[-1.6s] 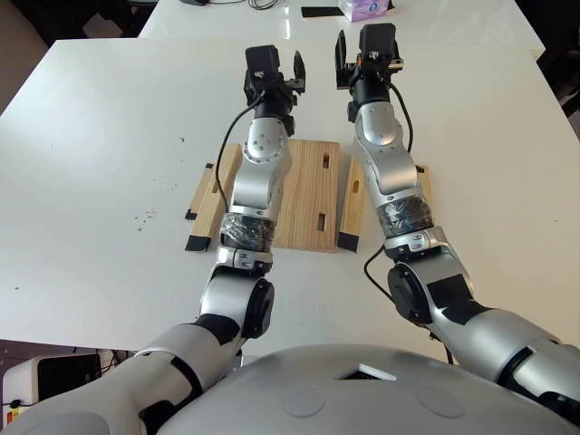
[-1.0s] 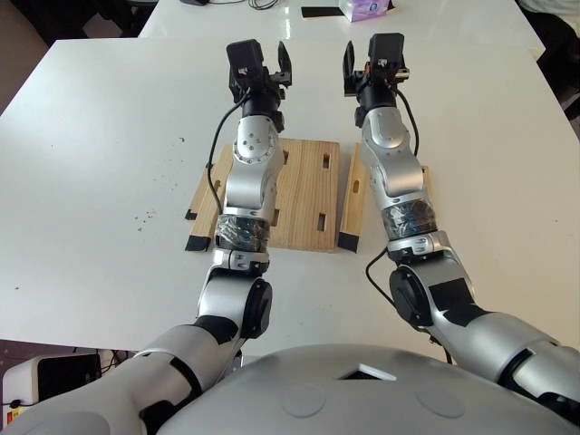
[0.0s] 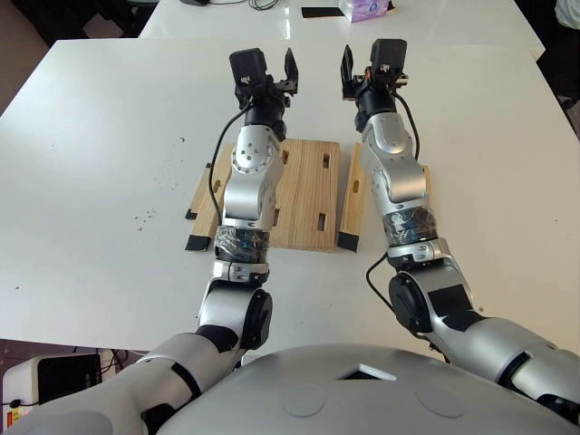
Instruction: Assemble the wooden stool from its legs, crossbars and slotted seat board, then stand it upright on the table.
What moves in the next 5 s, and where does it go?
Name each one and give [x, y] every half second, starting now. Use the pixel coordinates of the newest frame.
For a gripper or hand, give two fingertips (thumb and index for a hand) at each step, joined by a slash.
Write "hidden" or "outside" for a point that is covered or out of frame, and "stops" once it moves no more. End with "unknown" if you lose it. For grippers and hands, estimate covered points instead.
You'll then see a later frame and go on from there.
short wooden crossbar: [201, 190] [201, 190] [201, 190] [201, 190] [201, 190] [201, 190] [204, 190] [202, 190] [196, 184] [211, 132] [260, 50]
left gripper: [245, 50]/[289, 47] [248, 55]/[291, 55] [234, 80]/[274, 83] [169, 164]/[197, 173] [173, 180]/[200, 190] [180, 184]/[205, 195] [187, 186]/[209, 198] [189, 188]/[210, 198] [188, 187]/[202, 192] [201, 140]/[217, 143] [247, 63]/[266, 68]
right gripper: [347, 44]/[395, 43] [352, 41]/[400, 41] [363, 40]/[411, 42] [395, 47]/[440, 53] [398, 48]/[443, 55] [398, 50]/[442, 56] [395, 53]/[440, 59] [394, 57]/[439, 62] [399, 65]/[443, 71] [375, 45]/[414, 49] [321, 17]/[345, 11]
hand of bystander on the right: outside outside outside outside outside [543, 42]/[540, 69] [547, 41]/[543, 56] [553, 31]/[550, 40] [556, 45]/[553, 54] [550, 47]/[553, 57] [548, 46]/[551, 57]

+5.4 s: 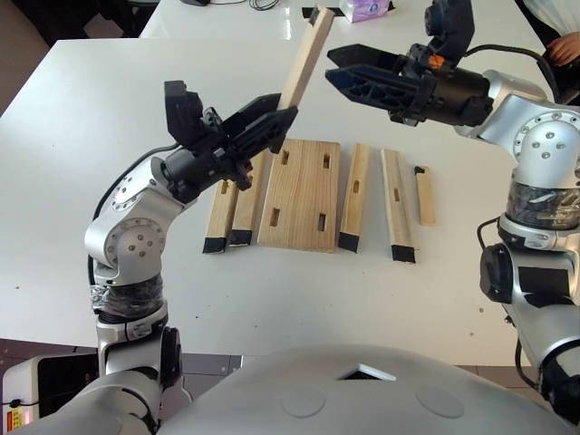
short wooden crossbar: [301, 78] [326, 98] [332, 121] [367, 130] [398, 142] [411, 164] [409, 173] [407, 173] [406, 169] [417, 167] [416, 173]
left gripper: [282, 93]/[298, 108] [305, 113]/[320, 131] [313, 131]/[325, 150] [276, 114]/[293, 122] [249, 95]/[270, 92] [260, 68]/[284, 57] [258, 72]/[282, 62] [259, 72]/[283, 62] [264, 71]/[288, 61] [258, 66]/[282, 56] [254, 71]/[278, 61]
right gripper: [325, 73]/[327, 53] [323, 81]/[318, 61] [324, 78]/[321, 68] [356, 103]/[358, 90] [384, 128]/[390, 113] [395, 158]/[398, 141] [395, 166]/[397, 151] [392, 167]/[395, 151] [391, 160]/[393, 146] [397, 152]/[407, 133] [382, 124]/[395, 104]

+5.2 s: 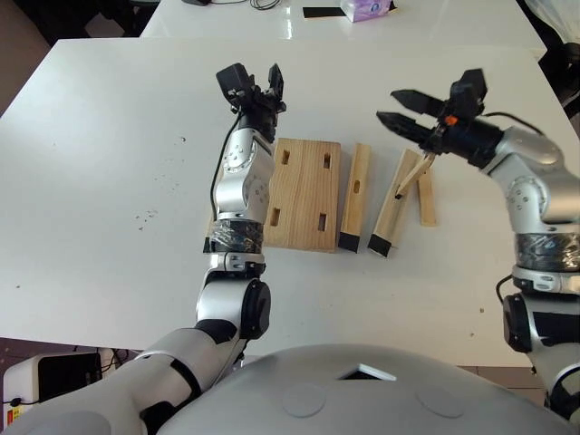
short wooden crossbar: [415, 175] [411, 175] [413, 170] [413, 170] [414, 170] [416, 169] [414, 168] [412, 166] [407, 166] [400, 165] [390, 117]
slotted wooden seat board: [303, 194] [303, 194] [303, 194] [301, 194] [297, 195] [297, 195] [297, 195] [297, 195] [295, 196] [291, 199] [290, 200]
pale wooden leg with black tip: [395, 202] [394, 202] [395, 201] [394, 201] [394, 200] [398, 200] [396, 200] [393, 199] [389, 198] [385, 197] [374, 148]
left gripper: [252, 73]/[276, 63] [253, 74]/[277, 64] [252, 76]/[276, 65] [246, 79]/[269, 67] [244, 84]/[267, 70] [237, 82]/[259, 68] [236, 83]/[258, 68] [237, 85]/[258, 70] [234, 86]/[256, 71] [229, 87]/[251, 72] [234, 65]/[252, 53]
right gripper: [376, 112]/[391, 92] [376, 121]/[391, 102] [359, 159]/[372, 139] [343, 225]/[352, 202] [361, 231]/[367, 208] [389, 224]/[397, 201] [388, 219]/[402, 199] [380, 215]/[402, 199] [379, 214]/[404, 202] [384, 217]/[406, 205] [377, 175]/[398, 163]

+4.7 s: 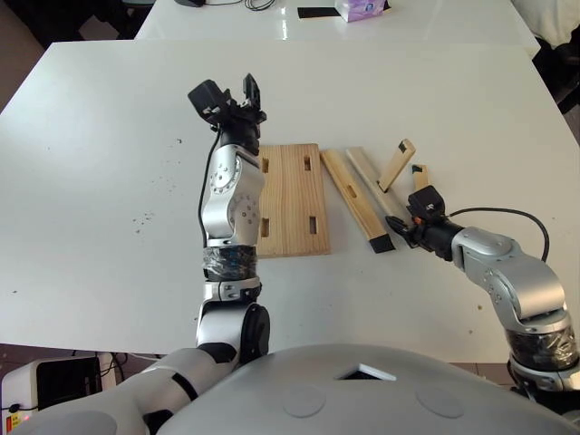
short wooden crossbar: [397, 165] [385, 84] [373, 4] [379, 17] [387, 36] [377, 44] [352, 40] [330, 42] [318, 69] [302, 121] [286, 172]
pale wooden leg with black tip: [383, 197] [368, 116] [353, 34] [324, 62] [313, 86] [306, 93] [294, 92] [280, 94] [258, 111] [240, 141] [223, 172]
left gripper: [227, 88]/[249, 73] [238, 50]/[254, 41] [248, 12]/[259, 9] [288, 29]/[301, 30] [310, 43]/[319, 50] [304, 49]/[312, 59] [289, 52]/[299, 62] [274, 58]/[285, 69] [260, 80]/[270, 98] [250, 116]/[257, 138] [239, 151]/[244, 177]
right gripper: [385, 217]/[407, 207] [372, 147]/[393, 133] [358, 76]/[379, 60] [357, 118]/[369, 92] [360, 147]/[368, 117] [366, 154]/[374, 125] [371, 150]/[380, 124] [378, 144]/[389, 120] [394, 135]/[409, 109] [410, 134]/[429, 112] [425, 133]/[448, 115]

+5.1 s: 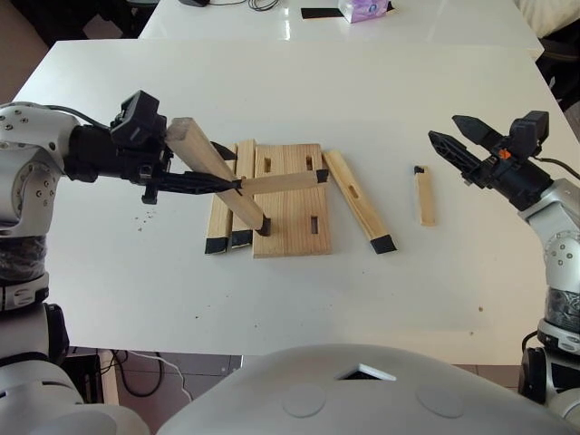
short wooden crossbar: [283, 182] [293, 186] [304, 190] [313, 188] [318, 188] [319, 191] [325, 187] [337, 187] [336, 178] [333, 173] [332, 180]
slotted wooden seat board: [290, 200] [296, 201] [303, 201] [308, 198] [311, 195] [311, 194] [314, 194] [322, 190] [324, 178] [325, 173] [325, 180]
wooden leg with black tip: [358, 201] [358, 202] [359, 202] [359, 202] [359, 202] [360, 201] [362, 201] [370, 200] stops
pale wooden leg with black tip: [219, 178] [231, 183] [242, 188] [253, 188] [259, 189] [261, 192] [267, 190] [279, 190] [279, 180] [276, 174] [274, 178]
left gripper: [237, 158]/[241, 185] [249, 164]/[252, 190] [260, 169]/[263, 196] [270, 168]/[274, 195] [277, 170]/[281, 197] [278, 175]/[283, 202] [284, 170]/[290, 197] [298, 171]/[303, 199] [297, 163]/[302, 191] [290, 158]/[296, 186] [282, 162]/[289, 192]
right gripper: [429, 132]/[452, 116] [419, 139]/[441, 124] [409, 146]/[430, 131] [402, 149]/[423, 135] [396, 153]/[416, 138] [391, 155]/[410, 141] [385, 156]/[403, 142] [381, 158]/[400, 144] [377, 160]/[396, 147] [373, 162]/[392, 150] [370, 165]/[389, 154]

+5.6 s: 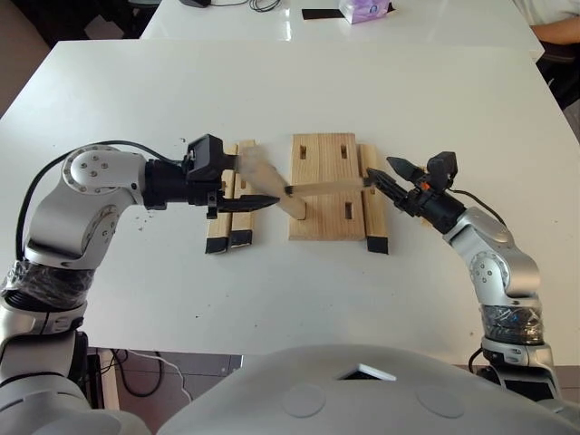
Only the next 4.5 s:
wooden leg with black tip: [222, 198] [222, 198] [222, 198] [222, 198] [220, 198] [216, 198] [213, 198] [154, 43] [220, 5] [283, 14]
left gripper: [272, 166]/[280, 199] [235, 159]/[253, 183] [214, 165]/[240, 178] [213, 187]/[239, 192] [205, 200]/[232, 205] [200, 209]/[228, 214] [197, 211]/[221, 215] [143, 83]/[172, 77] [199, 5]/[231, 12] [251, 23]/[285, 62]
right gripper: [366, 169]/[387, 158] [362, 184]/[380, 164] [364, 190]/[379, 165] [370, 187]/[387, 166] [371, 192]/[391, 175] [372, 193]/[393, 177] [381, 185]/[403, 170] [445, 77]/[479, 73] outside outside

